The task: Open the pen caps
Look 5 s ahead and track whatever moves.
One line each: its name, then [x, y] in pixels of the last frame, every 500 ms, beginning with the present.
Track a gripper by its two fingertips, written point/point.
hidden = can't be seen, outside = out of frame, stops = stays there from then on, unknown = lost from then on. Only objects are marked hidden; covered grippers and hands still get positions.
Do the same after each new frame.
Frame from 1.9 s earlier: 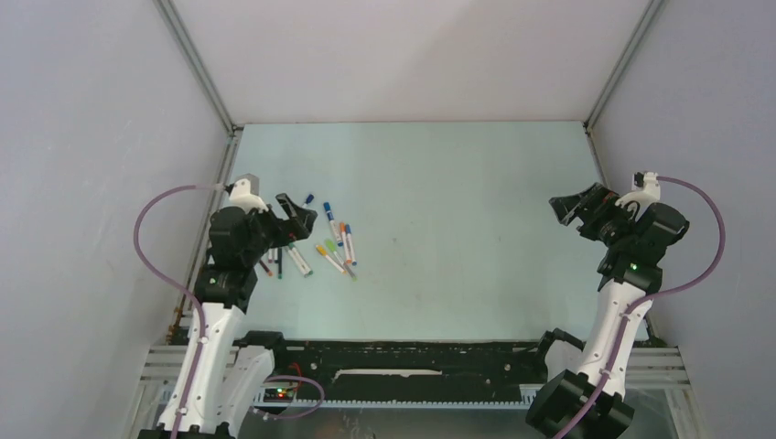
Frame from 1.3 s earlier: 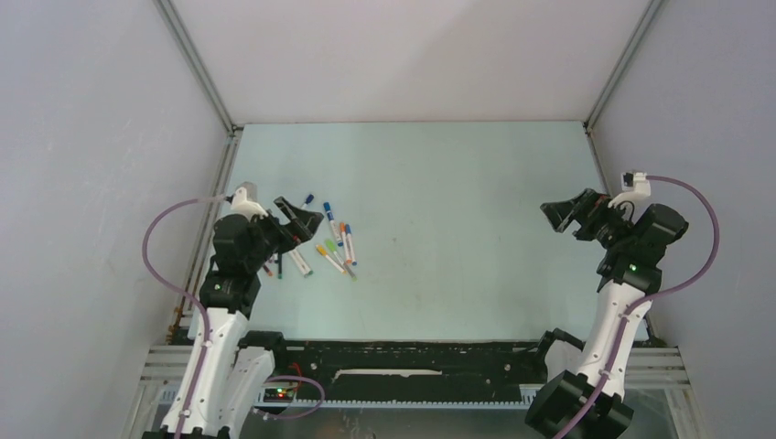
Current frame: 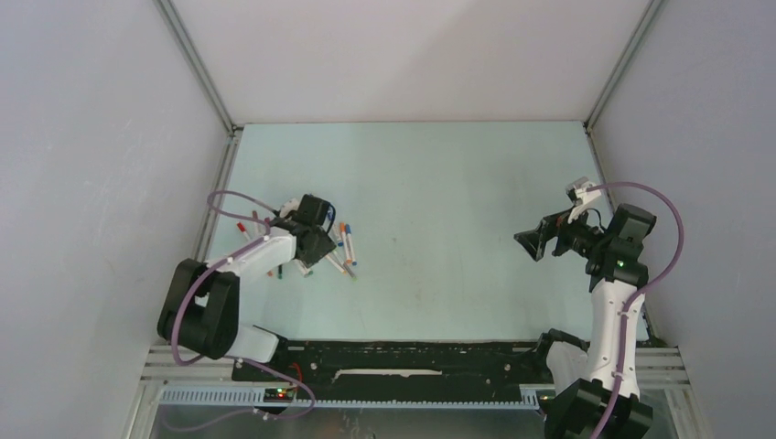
yellow pen cap: hidden hidden hidden hidden hidden [327, 227] [380, 202] [406, 201] [431, 201] [452, 203] [453, 215]
white pen with yellow tip: [333, 262] [333, 262] [333, 262] [333, 262] [333, 261] [336, 245] [387, 224] [412, 224] [435, 224] [456, 225] [459, 234]
robot's left gripper: [318, 259]/[328, 251] [323, 261]/[333, 253] [327, 258]/[333, 253] [328, 258]/[332, 255] [330, 256]/[330, 256] [330, 240]/[330, 240] [383, 214]/[383, 214] [442, 210]/[442, 210] [454, 216]/[454, 216] [456, 216]/[456, 216] [446, 208]/[457, 208]
robot's right gripper: [516, 234]/[541, 219] [515, 235]/[541, 219] [515, 235]/[541, 219] [515, 235]/[541, 220] [515, 236]/[540, 220] [505, 241]/[528, 223] [468, 250]/[478, 233] [456, 240]/[463, 231] [453, 234]/[456, 231] [450, 237]/[451, 236] [454, 243]/[454, 243]

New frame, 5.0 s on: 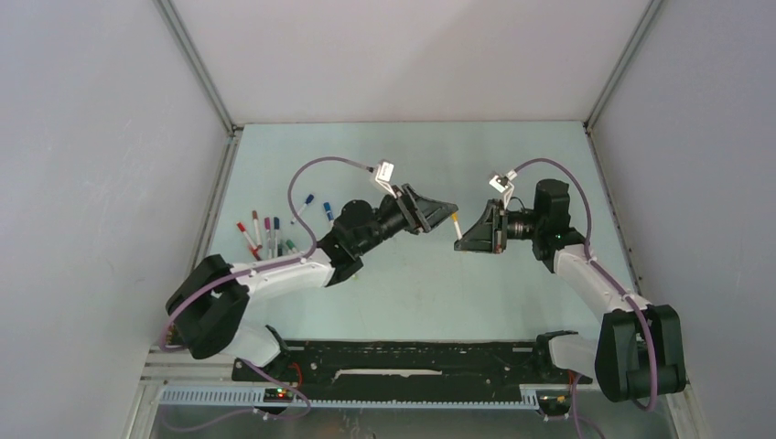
yellow pen cap: [453, 216] [453, 219] [454, 220] [455, 222] [457, 229] [455, 225] [418, 165] [380, 167] [370, 188] [370, 195] [370, 198]
white pen with yellow tip: [460, 235] [459, 238] [459, 240] [460, 242] [461, 248] [459, 244] [456, 247] [470, 243] [481, 237] stops
robot's left gripper: [445, 206]/[456, 206] [450, 203]/[457, 205] [456, 209]/[460, 210] [459, 211]/[459, 211] [462, 223]/[462, 223] [460, 219]/[460, 219] [400, 125]/[400, 125] [373, 155]/[373, 155] [372, 186]/[372, 186] [370, 194]/[372, 194] [367, 193]/[375, 192]
robot's right gripper: [454, 245]/[454, 245] [454, 250]/[454, 250] [455, 249]/[455, 249] [456, 248]/[456, 248] [456, 246]/[456, 244] [454, 243]/[454, 243] [446, 247]/[446, 247] [468, 233]/[468, 233] [477, 230]/[477, 230] stops

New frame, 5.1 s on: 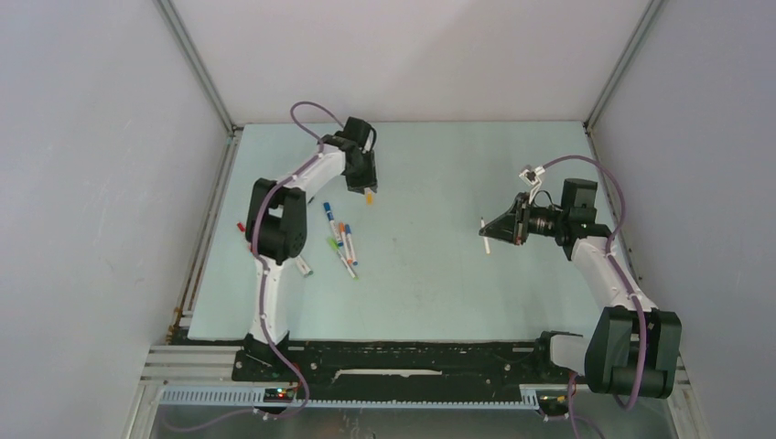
white pen with yellow tip: [485, 236] [478, 215] [454, 193] [449, 200] [445, 206] stops
robot's left gripper: [366, 191]/[375, 190] [310, 169]/[341, 165] [286, 208]/[319, 206] [286, 209]/[319, 207] [287, 210]/[320, 208] [287, 210]/[320, 208] [288, 207]/[322, 205] [304, 222]/[332, 212] [319, 254]/[342, 238] [331, 256]/[340, 250] [335, 257]/[343, 252]
robot's right gripper: [481, 230]/[481, 230] [473, 210]/[473, 210] [452, 189]/[452, 189] [446, 199]/[446, 199] [445, 204]/[445, 204] [438, 207]/[446, 206] [433, 198]/[453, 189] [486, 217]/[506, 203] [502, 216]/[519, 205] stops

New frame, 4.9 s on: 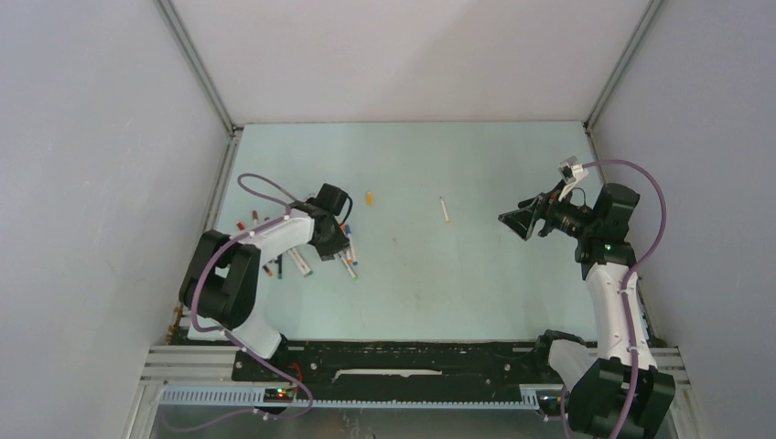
light green pen cap: hidden hidden hidden hidden hidden [422, 199] [432, 199] [444, 202] [442, 213] [441, 213] [433, 202]
white pen with green tip: [346, 263] [344, 261] [342, 258] [340, 255] [378, 243] [418, 231] [438, 229] [449, 232] [449, 240] stops
robot's left gripper: [335, 256]/[343, 251] [337, 257]/[343, 254] [339, 256]/[340, 255] [336, 243]/[336, 242] [377, 220]/[377, 220] [420, 218]/[420, 218] [441, 214]/[441, 214] [447, 217]/[450, 217] [430, 206]/[442, 206] [432, 213]/[441, 213] [442, 213]/[447, 213]
robot's right gripper: [500, 215]/[517, 204] [500, 215]/[517, 204] [500, 215]/[517, 204] [498, 217]/[513, 205] [464, 237]/[473, 224] [447, 238]/[454, 230] [442, 240]/[447, 233] [442, 238]/[442, 238] [442, 248]/[442, 248] stops

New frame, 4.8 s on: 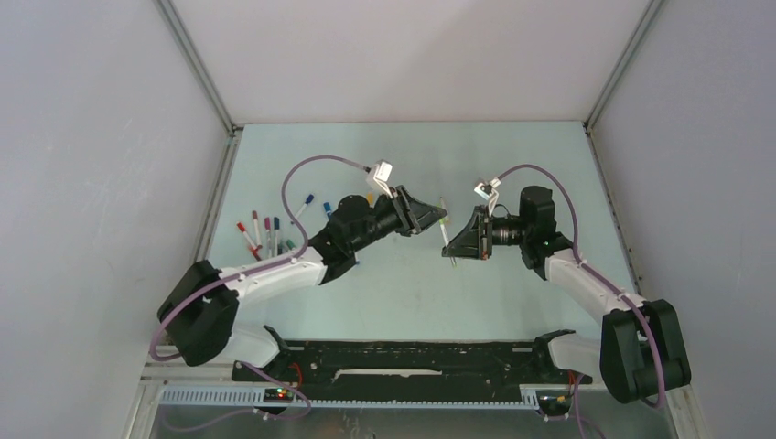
light green pen cap: [443, 216] [411, 169] [377, 140] [349, 162] [340, 207] [339, 220] [345, 218] [354, 218] hidden hidden [380, 195]
white pen with green tip: [449, 243] [444, 238] [447, 232] [461, 219] [464, 207] [458, 211] [457, 214] stops
robot's left gripper: [439, 212]/[446, 211] [446, 208]/[446, 208] [380, 114]/[380, 114] [356, 165]/[356, 165] [343, 213]/[343, 213] [344, 219]/[344, 219] [349, 217]/[349, 217] [362, 221]/[362, 221] [373, 211]/[374, 211] [378, 197]/[379, 197] [380, 196]/[382, 196]
robot's right gripper: [442, 250]/[442, 250] [442, 249]/[442, 249] [438, 250]/[438, 250] [463, 227]/[463, 227] [463, 206]/[464, 206] [457, 223]/[457, 223] [457, 224]/[460, 224] [456, 219]/[463, 219] [468, 209]/[473, 205] stops

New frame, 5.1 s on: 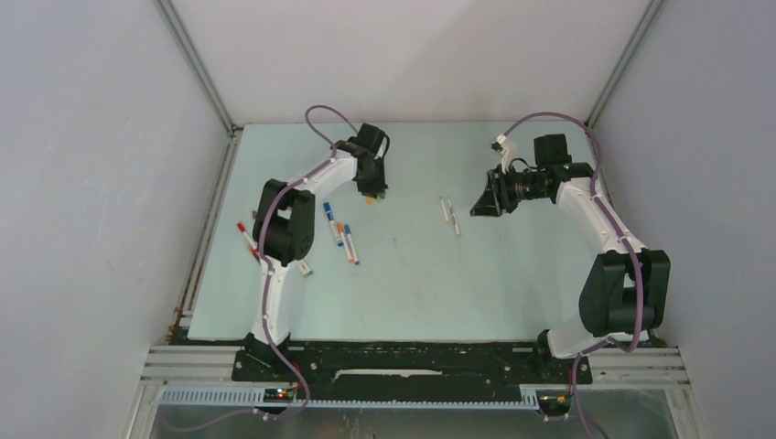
white marker with blue cap: [332, 223] [332, 223] [332, 223] [332, 223] [332, 223] [332, 223] [331, 225] [329, 226] [325, 227] [346, 221] [391, 207]
robot's left gripper: [380, 197]/[383, 196] [378, 200]/[383, 200] [368, 192]/[373, 192] [331, 215]/[345, 213] [315, 229]/[329, 223] [321, 229]/[333, 224] [326, 227]/[334, 224] [326, 229]/[333, 226] [327, 229]/[329, 228] [334, 222]/[336, 221] [393, 209]/[395, 209]
robot's right gripper: [471, 212]/[476, 208] [473, 211]/[477, 208] [474, 211]/[478, 208] [475, 212]/[479, 208] [475, 212]/[479, 209] [475, 212]/[479, 209] [475, 212]/[479, 209] [475, 212]/[479, 209] [475, 212]/[478, 209] [472, 214]/[476, 210] [463, 230]/[464, 223]

